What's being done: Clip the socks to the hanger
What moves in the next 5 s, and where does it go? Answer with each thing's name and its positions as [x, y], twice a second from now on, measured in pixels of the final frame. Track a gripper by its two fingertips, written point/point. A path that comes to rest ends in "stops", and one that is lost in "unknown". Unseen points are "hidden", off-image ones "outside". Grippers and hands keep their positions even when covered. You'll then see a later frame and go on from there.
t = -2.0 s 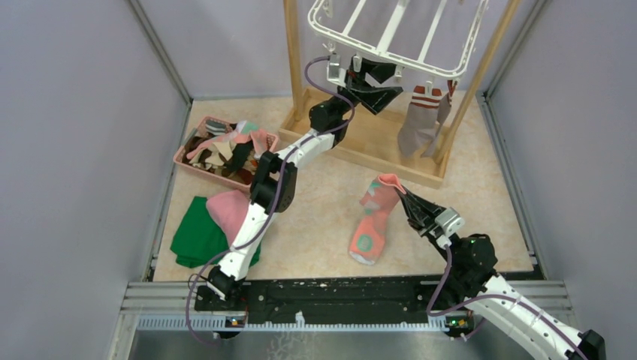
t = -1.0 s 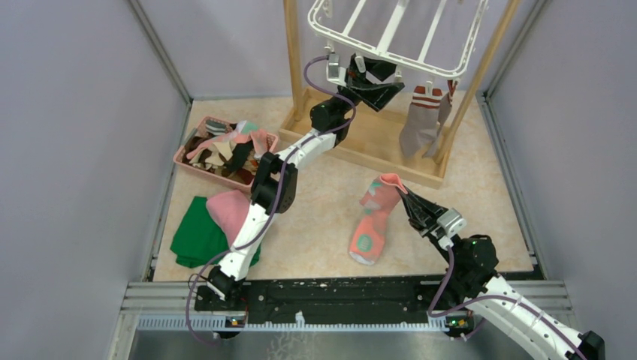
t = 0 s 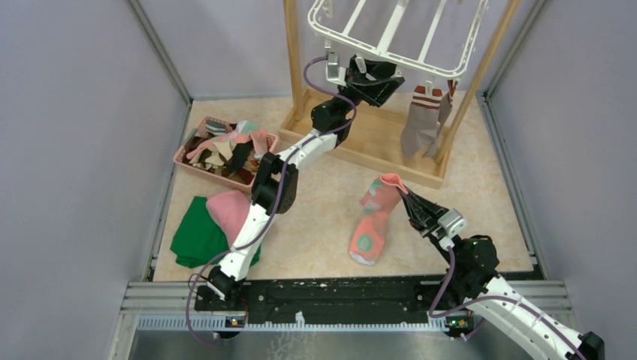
pink sock with green patches: [373, 219] [373, 219] [379, 208] [391, 164] [384, 160] [382, 152] [381, 142] [380, 134] stops
robot's left gripper: [402, 62]/[402, 77] [401, 66]/[401, 70] [399, 66]/[399, 69] [389, 61]/[388, 63] [384, 57]/[383, 58] [379, 53]/[377, 54] [379, 55]/[377, 56] [381, 59]/[379, 60] [382, 60]/[380, 62] stops
robot's right gripper: [398, 185]/[400, 184] [399, 185]/[400, 184] [402, 171]/[404, 170] [408, 130]/[409, 129] [395, 130]/[396, 129] [395, 120]/[396, 119] [387, 105]/[388, 104] [387, 93]/[388, 93] stops

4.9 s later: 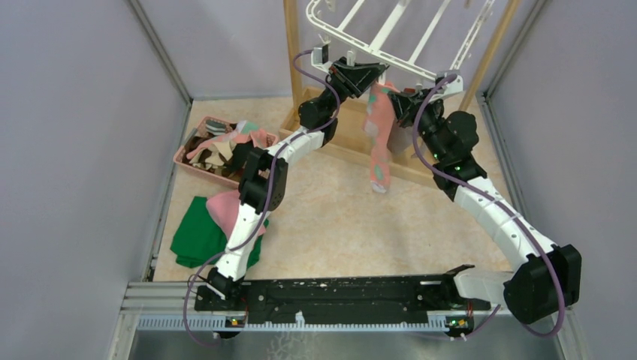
pink sock with green patches: [379, 132] [387, 130] [388, 130] [384, 126] [384, 127] [382, 144] [388, 140] [390, 142] [387, 149] [386, 157] [385, 165]
robot's left gripper: [384, 63]/[382, 64] [385, 64]/[384, 66] [386, 65]/[384, 66] [387, 62]/[383, 69] [388, 76]/[383, 82] [383, 76]/[378, 81] [383, 67]/[378, 75] [384, 90]/[381, 96] [371, 101]/[369, 110] [365, 105]/[363, 117] [373, 120]/[369, 137]
robot's right gripper: [391, 92]/[392, 91] [393, 89]/[394, 89] [393, 86]/[394, 86] [394, 86]/[395, 86] [394, 87]/[395, 87] [389, 107]/[390, 107] [396, 104]/[397, 103] [397, 108]/[399, 108] [394, 115]/[395, 114] [397, 125]/[398, 124] [390, 131]/[392, 130]

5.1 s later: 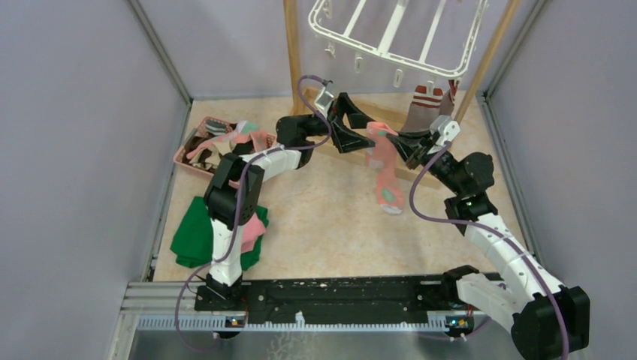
pink sock with green patches: [384, 167] [375, 171] [370, 173] [381, 169] [386, 171] [391, 168] stops
robot's left gripper: [378, 124]/[373, 141] [375, 133]/[375, 133] [388, 136]/[388, 136] [387, 123]/[387, 123] [379, 119]/[385, 127] [356, 99]/[377, 125] [363, 79]/[373, 100] [379, 75]/[385, 90] [386, 69]/[389, 83] [396, 62]/[397, 77] [397, 59]/[398, 73]
robot's right gripper: [388, 132]/[390, 131] [387, 133]/[388, 132] [389, 135]/[390, 134] [390, 136]/[391, 134] [397, 135]/[398, 135] [404, 132]/[405, 131] stops

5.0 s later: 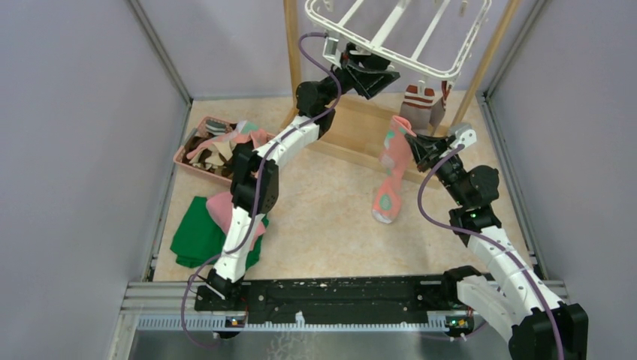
pink sock with green patches: [392, 167] [392, 167] [392, 167] [392, 167] [390, 160] [385, 140] [379, 136] [380, 133] [383, 129] stops
robot's right gripper: [408, 133]/[409, 132] [408, 133]/[409, 132] [407, 133]/[409, 132] [407, 133]/[409, 132] [404, 134]/[405, 133] [393, 108]/[395, 107] [386, 93]/[388, 92] [386, 89]/[387, 88] [389, 87]/[390, 86] stops

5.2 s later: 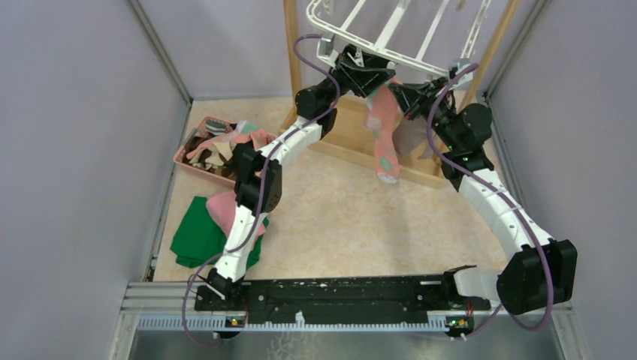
pink sock with green patches: [237, 139] [237, 139] [237, 139] [237, 139] [237, 139] [237, 139] [237, 139] [236, 140] [253, 129] [290, 138] [324, 160]
robot's left gripper: [396, 59]/[393, 70] [389, 83]/[389, 93] [366, 104]/[369, 117] [325, 124]/[341, 141] [273, 138]/[295, 136] [259, 146]/[279, 137] [250, 142]/[261, 136] [256, 140]/[256, 140] [242, 114]/[242, 114] [279, 123]/[279, 123] [313, 142]/[313, 142]
robot's right gripper: [390, 84]/[392, 84] [394, 85]/[397, 84] [394, 102]/[410, 95] [387, 145]/[402, 133] [376, 174]/[389, 162] [376, 172]/[388, 161] [376, 172]/[388, 161] [376, 172]/[389, 161] [376, 172]/[389, 161] [373, 175]/[385, 163] [353, 191]/[365, 169]

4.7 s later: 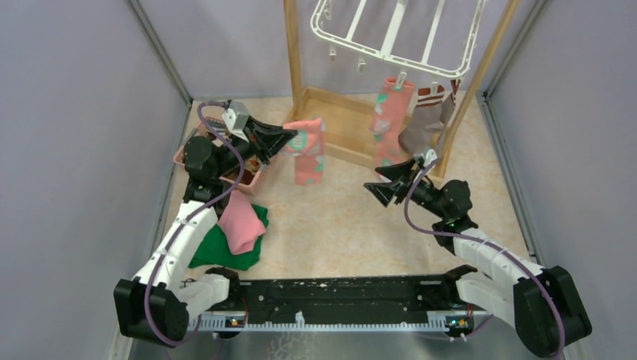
pink sock with green patches: [308, 149] [336, 167] [343, 175] [355, 169] [357, 202] [359, 192] [355, 211] [356, 200] [343, 196] [330, 188] [329, 193]
robot's left gripper: [295, 129]/[295, 129] [330, 157]/[330, 157] [335, 167]/[335, 167] [331, 186]/[329, 202] [325, 181]/[323, 184] [342, 184]/[337, 169] [343, 181]/[337, 165] [343, 170]/[343, 169] [333, 167]/[333, 167] [325, 177]/[325, 177] [328, 187]/[328, 187]
robot's right gripper: [364, 182]/[375, 168] [343, 193]/[354, 169] [346, 176]/[348, 172] [361, 158]/[362, 157] [359, 172]/[360, 170] [357, 175]/[357, 173] [356, 180]/[356, 178] [352, 186]/[353, 185] [352, 189]/[363, 166] [360, 178]/[377, 157] [347, 192]/[355, 167]

